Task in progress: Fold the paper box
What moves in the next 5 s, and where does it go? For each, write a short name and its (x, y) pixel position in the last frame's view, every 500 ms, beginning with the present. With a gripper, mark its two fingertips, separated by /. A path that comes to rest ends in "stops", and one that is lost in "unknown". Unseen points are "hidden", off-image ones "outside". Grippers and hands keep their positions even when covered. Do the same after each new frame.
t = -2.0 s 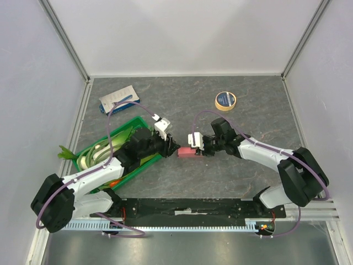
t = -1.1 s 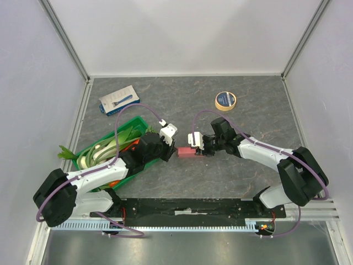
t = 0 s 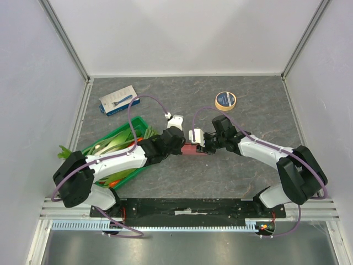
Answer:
robot's left gripper: (180, 144)/(180, 144) (180, 144)/(180, 144) (180, 143)/(180, 143) (173, 148)/(182, 149) (171, 144)/(173, 145) (175, 147)/(178, 149) (173, 143)/(176, 145) (175, 144)/(177, 145) (176, 144)/(176, 144) stops

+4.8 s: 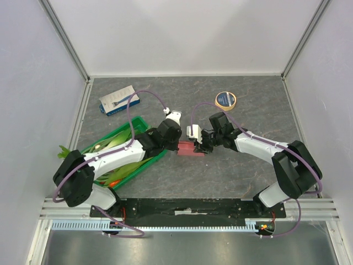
robot's right gripper: (194, 151)/(194, 147) (194, 151)/(194, 147) (194, 151)/(194, 147) (194, 153)/(195, 143) (206, 138)/(218, 130) (209, 145)/(212, 143) (210, 146)/(212, 145) (209, 144)/(210, 143) (208, 142)/(208, 142) (208, 147)/(208, 147) (207, 148)/(207, 148)

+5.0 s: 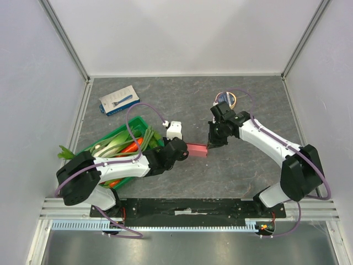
robot's left gripper: (181, 144)/(181, 144) (180, 144)/(180, 144) (181, 145)/(181, 145) (181, 145)/(181, 145) (181, 145)/(181, 145) (181, 145)/(181, 145) (181, 145)/(181, 145) (181, 145)/(181, 145) (181, 145)/(181, 145) (182, 146)/(182, 147) (177, 163)/(185, 166)
robot's right gripper: (207, 148)/(207, 148) (207, 147)/(207, 147) (209, 147)/(209, 147) (209, 148)/(209, 148) (209, 150)/(209, 150) (203, 150)/(214, 150) (203, 143)/(214, 152) (202, 143)/(207, 153) (202, 143)/(205, 152) (203, 145)/(203, 150) (207, 155)/(208, 159)

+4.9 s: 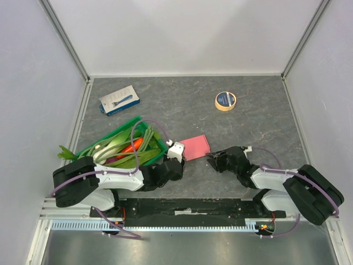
robot's left gripper: (176, 163)/(184, 166) (177, 141)/(186, 144) (185, 132)/(186, 132) (187, 134)/(187, 134) (186, 134)/(186, 134) (186, 134)/(186, 134) (186, 135)/(186, 135) (187, 137)/(187, 137) (190, 138)/(190, 138) (195, 144)/(195, 144) (194, 138)/(194, 138)
robot's right gripper: (207, 154)/(208, 159) (206, 147)/(210, 152) (191, 163)/(191, 163) (190, 165)/(190, 165) (193, 168)/(193, 168) (191, 166)/(191, 166) (193, 162)/(193, 162) (187, 157)/(187, 157) (185, 155)/(185, 155) (189, 155)/(189, 155) (213, 169)/(213, 169)

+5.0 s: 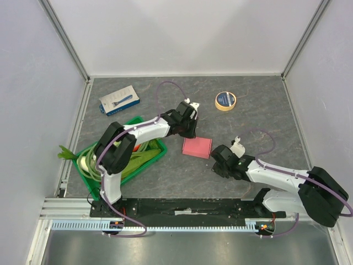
pink paper box: (197, 147) (198, 151) (199, 152) (199, 152) (199, 152) (196, 150) (198, 151) (200, 154) stops
robot's left gripper: (195, 137)/(195, 137) (200, 135)/(200, 135) (202, 133)/(202, 133) (202, 135)/(202, 135) (203, 140)/(203, 140) (204, 141)/(204, 141) (204, 139)/(204, 139) (197, 141)/(197, 141) (189, 144)/(189, 144) (190, 148)/(190, 148) (189, 150)/(189, 150)
robot's right gripper: (214, 169)/(214, 169) (211, 163)/(211, 163) (218, 160)/(218, 160) (219, 163)/(219, 163) (212, 160)/(212, 160) (209, 157)/(209, 157) (209, 156)/(209, 156) (219, 161)/(219, 161) (203, 170)/(203, 170) (195, 169)/(195, 169) (194, 170)/(194, 170)

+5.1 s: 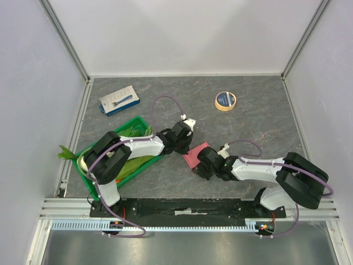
robot's left gripper: (189, 151)/(189, 151) (189, 153)/(189, 153) (193, 142)/(193, 142) (198, 139)/(198, 139) (197, 139)/(197, 139) (200, 142)/(200, 142) (199, 141)/(199, 141) (199, 141)/(199, 141) (200, 142)/(200, 142) (202, 142)/(202, 142) (187, 127)/(191, 128)
robot's right gripper: (194, 169)/(194, 169) (198, 171)/(198, 171) (227, 164)/(227, 164) (223, 152)/(223, 152) (216, 149)/(216, 149) (213, 148)/(213, 148) (223, 157)/(223, 157) (216, 155)/(216, 155) (215, 155)/(215, 155) (214, 154)/(214, 154) (217, 153)/(227, 155)

